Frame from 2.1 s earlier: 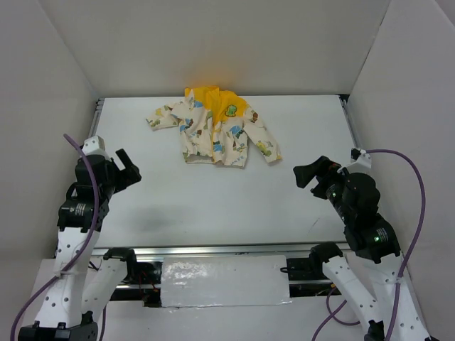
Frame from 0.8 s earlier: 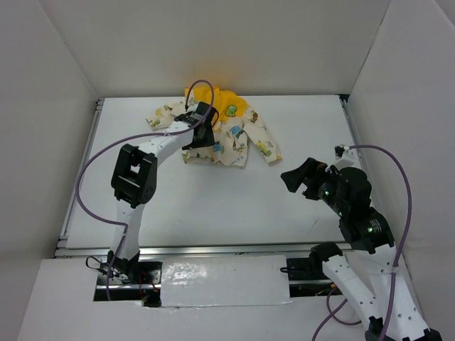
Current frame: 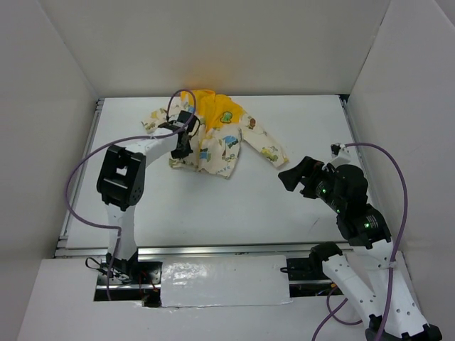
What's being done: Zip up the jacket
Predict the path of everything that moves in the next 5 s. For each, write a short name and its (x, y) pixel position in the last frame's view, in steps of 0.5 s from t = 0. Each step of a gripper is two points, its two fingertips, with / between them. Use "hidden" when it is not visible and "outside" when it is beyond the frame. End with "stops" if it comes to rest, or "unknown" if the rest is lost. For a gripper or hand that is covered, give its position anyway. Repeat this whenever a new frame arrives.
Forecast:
yellow and cream patterned jacket: (212, 134) (210, 139) (208, 145) (207, 150) (209, 153) (210, 156) stops
robot's left gripper: (181, 157)/(181, 157) (178, 159)/(178, 159) (185, 179)/(185, 179) (189, 178)/(189, 178) (182, 179)/(184, 178) (184, 158)/(203, 156) (199, 184)/(212, 185) (201, 187)/(212, 188) (205, 190)/(208, 190) (210, 185)/(211, 185) (214, 182)/(215, 182)
robot's right gripper: (280, 173)/(299, 178) (271, 177)/(290, 181) (212, 187)/(230, 188) (211, 187)/(211, 187) (242, 181)/(242, 181) (242, 190)/(243, 191) (240, 187)/(249, 189) (240, 186)/(249, 187) (240, 186)/(249, 188) (234, 190)/(246, 190) (217, 183)/(229, 183)

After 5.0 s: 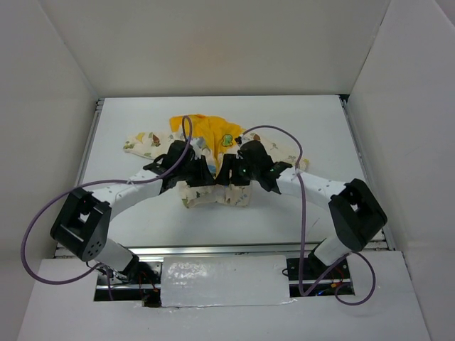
robot's right gripper: (215, 181)/(228, 181) (207, 178)/(215, 179) (213, 178)/(213, 178) (218, 180)/(218, 180) (218, 177)/(218, 177) (218, 178)/(218, 178) (217, 178)/(217, 178) (217, 178)/(217, 178) (214, 177)/(223, 178) (216, 180)/(224, 181) (215, 181)/(221, 182)

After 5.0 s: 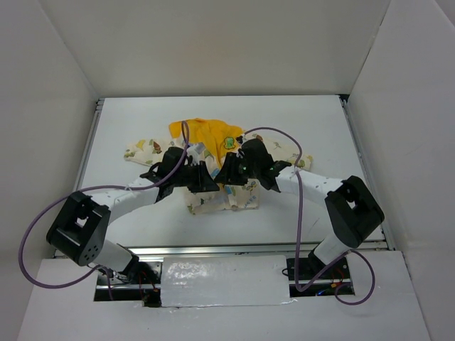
robot's left gripper: (218, 188)/(219, 188) (218, 187)/(219, 187) (213, 186)/(220, 186) (219, 186)/(225, 187) (219, 190)/(225, 190) (224, 190)/(224, 190) (211, 189)/(211, 189) (197, 189)/(197, 189) (196, 191)/(196, 191) (197, 192)/(197, 192) (202, 190)/(202, 190)
robot's right gripper: (215, 181)/(221, 182) (216, 181)/(216, 181) (224, 184)/(224, 184) (225, 185)/(225, 185) (225, 184)/(225, 184) (225, 184)/(225, 184) (225, 177)/(234, 178) (226, 195)/(234, 192) (237, 197)/(238, 197) (231, 186)/(231, 186) (221, 191)/(224, 192)

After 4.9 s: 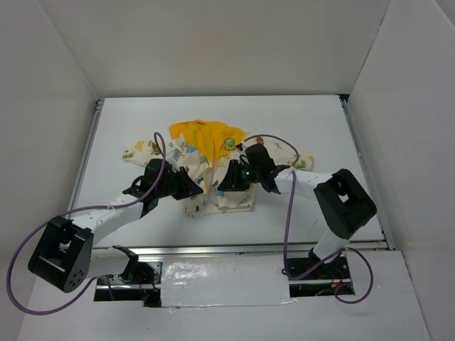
robot's left gripper: (202, 190)/(202, 190) (199, 191)/(199, 191) (196, 192)/(196, 192) (196, 192)/(196, 192) (196, 193)/(196, 193) (196, 193)/(196, 193) (199, 186)/(199, 186) (201, 178)/(201, 178) (196, 175)/(196, 175) (195, 170)/(195, 170) (192, 167)/(192, 167)
robot's right gripper: (219, 188)/(222, 189) (221, 199)/(224, 198) (221, 201)/(226, 200) (217, 203)/(223, 201) (218, 207)/(223, 205) (221, 207)/(221, 207) (222, 186)/(222, 186) (209, 181)/(209, 181) (218, 169)/(218, 169) (209, 170)/(209, 170) (223, 165)/(223, 165)

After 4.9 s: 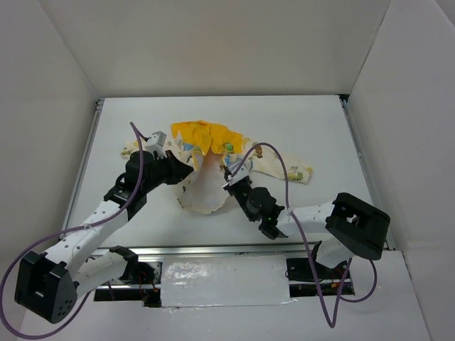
robot's left gripper: (192, 167)/(192, 167) (194, 168)/(194, 168) (197, 173)/(197, 173) (198, 174)/(198, 174) (199, 175)/(199, 175) (201, 177)/(201, 177) (203, 182)/(203, 182) (208, 185)/(208, 185) (210, 189)/(210, 189) stops
robot's right gripper: (225, 164)/(225, 164) (211, 176)/(211, 176) (211, 178)/(211, 178) (210, 178)/(210, 178) (211, 175)/(211, 175) (212, 174)/(212, 174) (211, 174)/(211, 174) (213, 177)/(213, 177) (213, 180)/(220, 177) (215, 181)/(226, 177) (215, 202)/(224, 200)

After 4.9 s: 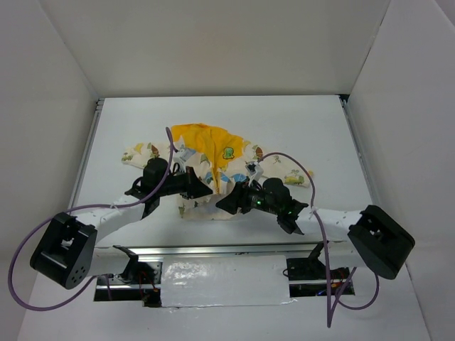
yellow and cream patterned jacket: (215, 168) (215, 168) (215, 168) (215, 168) (216, 170) (217, 171) (218, 171) (220, 171) (234, 167) (250, 156) (264, 148)
robot's left gripper: (212, 191)/(212, 191) (214, 190)/(214, 190) (214, 190)/(214, 190) (214, 191)/(214, 191) (215, 192)/(215, 192) (217, 194)/(217, 194) (219, 196)/(219, 196) (219, 192)/(219, 192) (215, 202)/(215, 202) (216, 182)/(216, 182) (190, 174)/(212, 172)
robot's right gripper: (216, 203)/(225, 201) (213, 200)/(220, 198) (215, 197)/(218, 197) (216, 198)/(216, 198) (216, 194)/(216, 194) (219, 193)/(219, 193) (220, 184)/(220, 184) (219, 169)/(219, 169) (237, 121)/(237, 121) (269, 104)/(269, 104) (300, 59)/(309, 78)

